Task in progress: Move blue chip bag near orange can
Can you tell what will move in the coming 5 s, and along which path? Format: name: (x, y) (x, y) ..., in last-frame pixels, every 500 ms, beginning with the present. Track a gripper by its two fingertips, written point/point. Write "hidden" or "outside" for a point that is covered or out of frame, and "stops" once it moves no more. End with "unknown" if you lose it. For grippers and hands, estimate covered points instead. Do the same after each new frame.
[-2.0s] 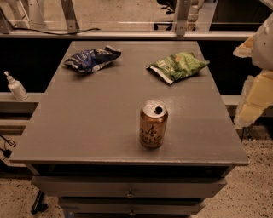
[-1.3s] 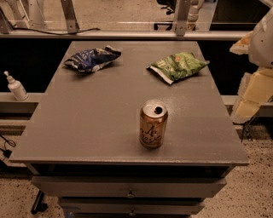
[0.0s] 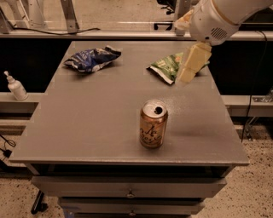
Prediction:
blue chip bag: (92, 60) (92, 60) (92, 60) (92, 60) (92, 60) (92, 60) (91, 57) (90, 57) (90, 57) (91, 55) (92, 52)
robot gripper: (174, 25)/(179, 84) (164, 25)/(168, 84) (139, 27)/(140, 82) (120, 25)/(119, 76) (106, 27)/(104, 75) (98, 34)/(96, 73) (93, 44)/(91, 66) (92, 48)/(91, 59) (93, 49)/(92, 55) (94, 45)/(93, 52) (95, 42)/(95, 49)

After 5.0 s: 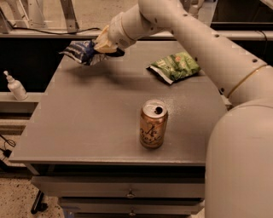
blue chip bag: (92, 52) (104, 53) (122, 58) (145, 68) (164, 76) (179, 82) (191, 89) (195, 96) (194, 101) (188, 105) (184, 109)
orange can: (154, 124) (154, 124) (154, 124) (154, 124) (154, 124) (154, 124) (154, 124) (154, 124) (154, 124) (150, 126) (146, 128)
robot gripper: (95, 42)/(95, 49) (107, 42)/(106, 48) (125, 46)/(125, 53) (146, 56)/(146, 64) (165, 64)/(165, 72) (182, 70)/(182, 78) (196, 76)/(195, 84) (198, 85)/(197, 93) (195, 90)/(194, 99) (189, 94)/(188, 103) (184, 99)/(184, 108)

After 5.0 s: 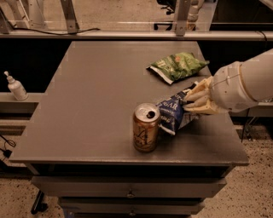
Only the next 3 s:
blue chip bag: (184, 109) (183, 112) (186, 115) stops
robot gripper: (184, 99)/(184, 108) (183, 102)/(182, 111) (180, 99)/(180, 126) (185, 80)/(188, 140) (196, 69)/(199, 139) (218, 48)/(216, 120) (232, 29)/(227, 103)

